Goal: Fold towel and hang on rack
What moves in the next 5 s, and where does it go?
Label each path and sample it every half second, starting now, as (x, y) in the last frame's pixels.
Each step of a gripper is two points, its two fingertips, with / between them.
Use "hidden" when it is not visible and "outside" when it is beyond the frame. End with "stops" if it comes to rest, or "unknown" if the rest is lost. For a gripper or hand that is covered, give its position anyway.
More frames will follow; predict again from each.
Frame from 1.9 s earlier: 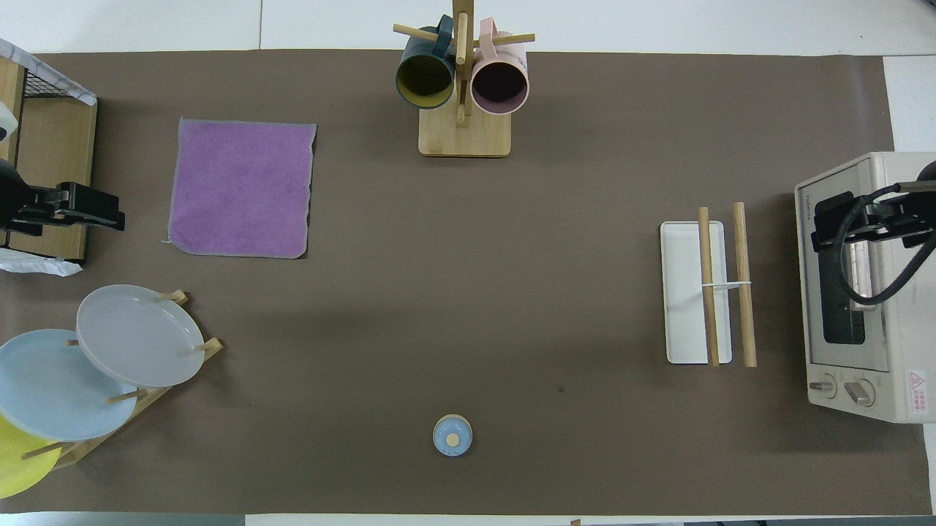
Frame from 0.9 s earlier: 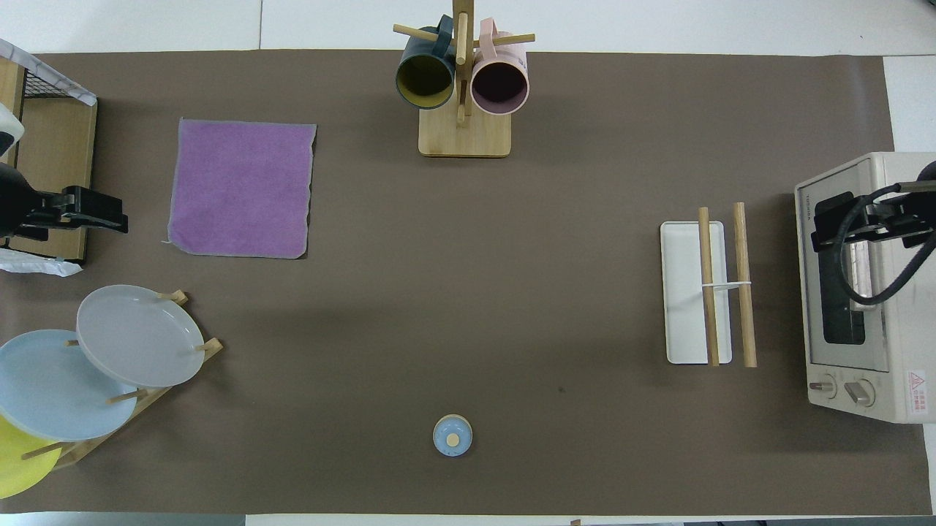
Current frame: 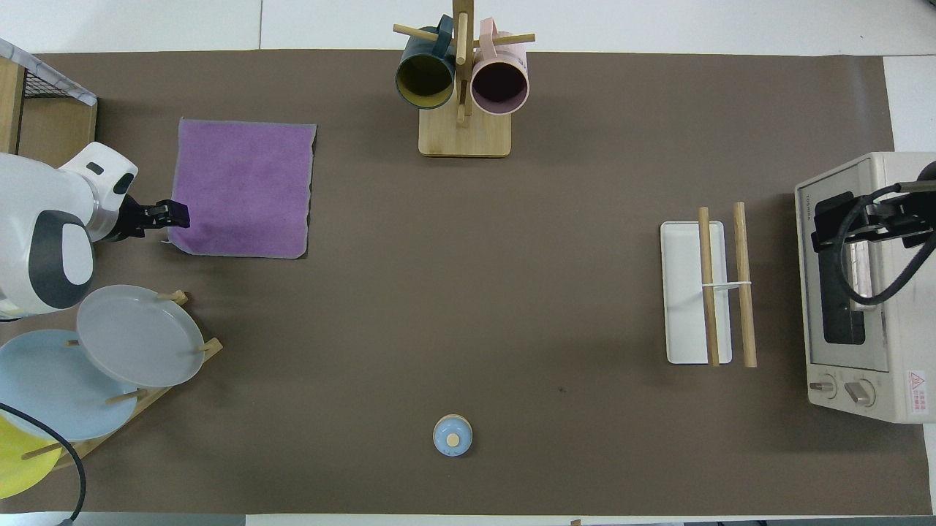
purple and grey towel: (243, 188) (243, 188) (243, 188) (243, 188) (243, 188) (260, 186) (291, 208) stops
robot's left gripper: (186, 222)/(143, 232) (176, 222)/(152, 228) (182, 229)/(159, 236) (175, 239)/(174, 239) (173, 224)/(172, 224) (223, 214)/(222, 214) (315, 261)/(311, 260) (304, 258)/(259, 250) (278, 241)/(233, 242) (290, 242)/(247, 244) (289, 239)/(251, 241)
robot's right gripper: (904, 238)/(819, 242) (904, 238)/(819, 242) (904, 238)/(819, 242) (904, 238)/(819, 242) (904, 238)/(819, 242) (904, 238)/(819, 242) (904, 238)/(819, 242) (904, 238)/(819, 242) (901, 237)/(817, 242) (883, 250)/(798, 258) (832, 253)/(754, 263)

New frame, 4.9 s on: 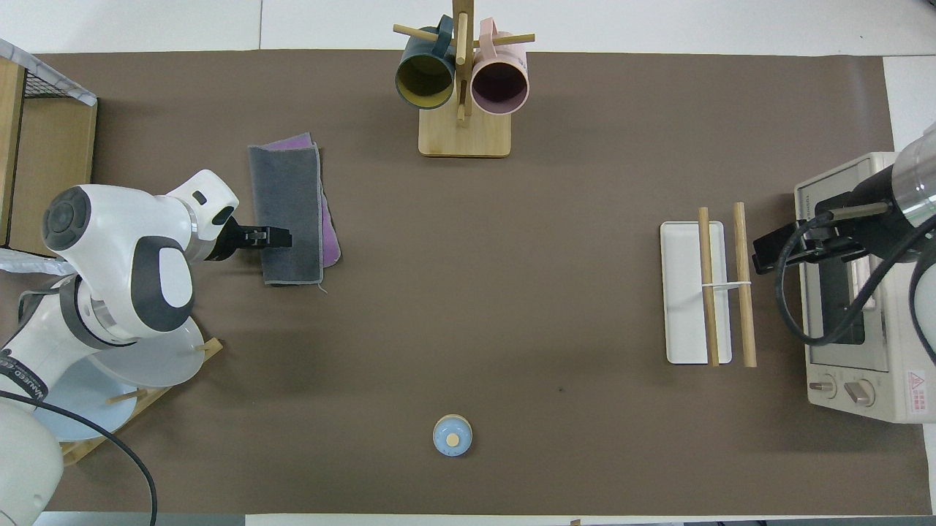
purple and grey towel: (292, 210) (292, 210) (292, 210) (289, 203) (301, 216) (306, 230) (341, 229) (382, 219) stops
robot's left gripper: (289, 240)/(250, 242) (285, 238)/(259, 239) (274, 239)/(274, 239) (275, 219)/(274, 219) (285, 208)/(284, 209) (298, 207)/(298, 209) (322, 193)/(323, 194) (357, 177)/(357, 178) (363, 176)/(364, 177) (367, 180)/(368, 181) (374, 183)/(375, 184)
robot's right gripper: (841, 252)/(761, 263) (816, 260)/(741, 270) (806, 268)/(733, 277) (803, 273)/(729, 283) (757, 274)/(689, 282) (656, 289)/(599, 265) (554, 278)/(526, 214) (479, 268)/(468, 193) (452, 238)/(449, 162) (428, 212)/(427, 135) (400, 221)/(395, 148)

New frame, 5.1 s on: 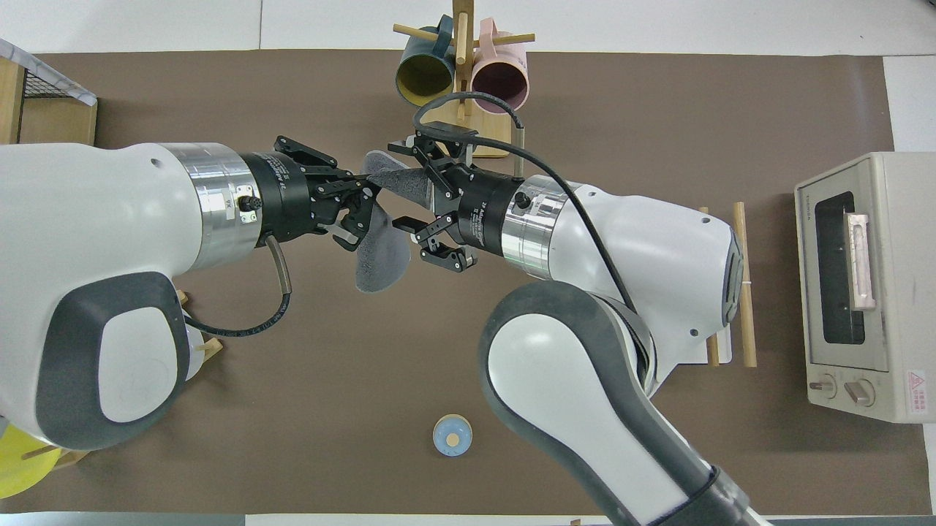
purple and grey towel: (386, 219) (384, 222) (383, 221) (431, 242) (575, 258) (655, 306) (707, 314) (741, 308) (755, 289) (758, 286) (731, 291)
robot's left gripper: (375, 184)/(376, 185) (376, 184)/(377, 185) (373, 182)/(382, 192) (346, 168)/(390, 228) (271, 176)/(299, 245) (212, 174)/(215, 247) (180, 179)/(155, 239) (160, 211)/(101, 244) (138, 230)/(63, 239) (155, 228)/(83, 231) (139, 221)/(63, 224)
robot's right gripper: (399, 218)/(395, 149) (390, 187)/(390, 178) (389, 186)/(389, 184) (425, 213)/(425, 212) (572, 246)/(571, 246) (668, 296)/(667, 296) (720, 312)/(719, 312) (788, 303)/(787, 303) (800, 274)/(799, 275) (814, 270)/(812, 271) (822, 271)/(794, 289)

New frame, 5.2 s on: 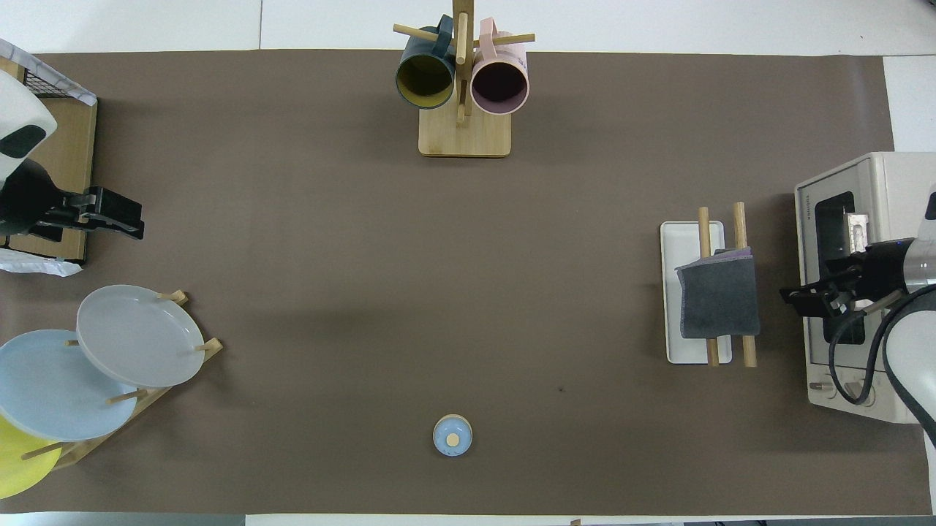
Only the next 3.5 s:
robot's right gripper: (826, 267)/(786, 293) (832, 263)/(771, 290) (836, 261)/(764, 273) (831, 253)/(755, 267) (846, 250)/(769, 262) (856, 248)/(779, 259) (865, 245)/(786, 254) (867, 234)/(788, 244)

